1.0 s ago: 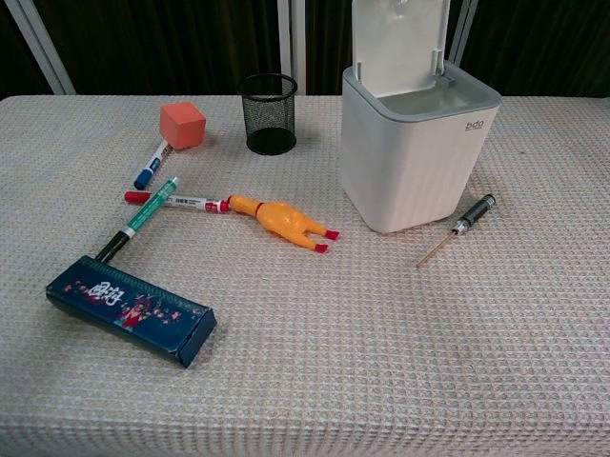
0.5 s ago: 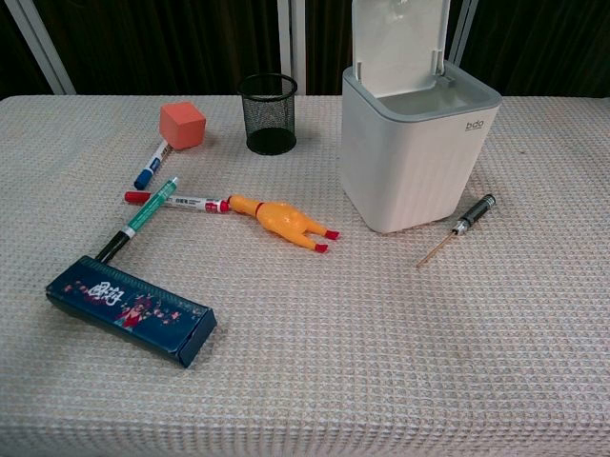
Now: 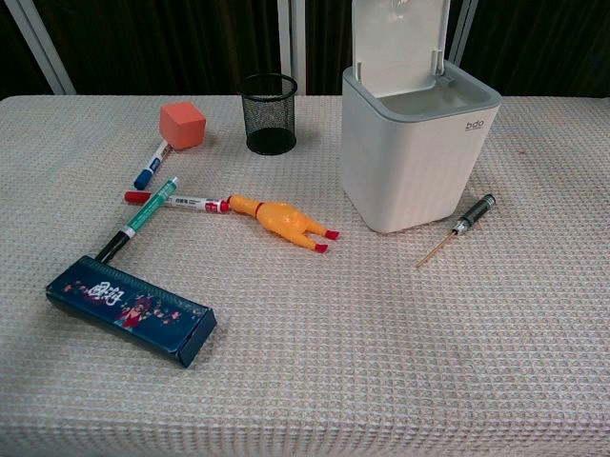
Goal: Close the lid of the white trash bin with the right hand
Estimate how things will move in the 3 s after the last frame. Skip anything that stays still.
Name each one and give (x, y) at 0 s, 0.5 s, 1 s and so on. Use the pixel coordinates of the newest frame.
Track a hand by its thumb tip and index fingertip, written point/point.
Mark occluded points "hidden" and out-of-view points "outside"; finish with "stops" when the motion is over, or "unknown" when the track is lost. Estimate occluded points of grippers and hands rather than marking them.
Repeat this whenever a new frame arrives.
white trash bin lid: (400, 40) (400, 40) (416, 40) (422, 61) (421, 86) stops
left robot hand: outside outside (63, 34)/(97, 8) (70, 51)/(106, 25) (69, 59)/(104, 36) (70, 62)/(106, 40) (38, 45)/(74, 24)
right robot hand: outside outside outside (500, 16)/(448, 36) (499, 49)/(442, 83) (496, 60)/(439, 86) (538, 15)/(510, 0)

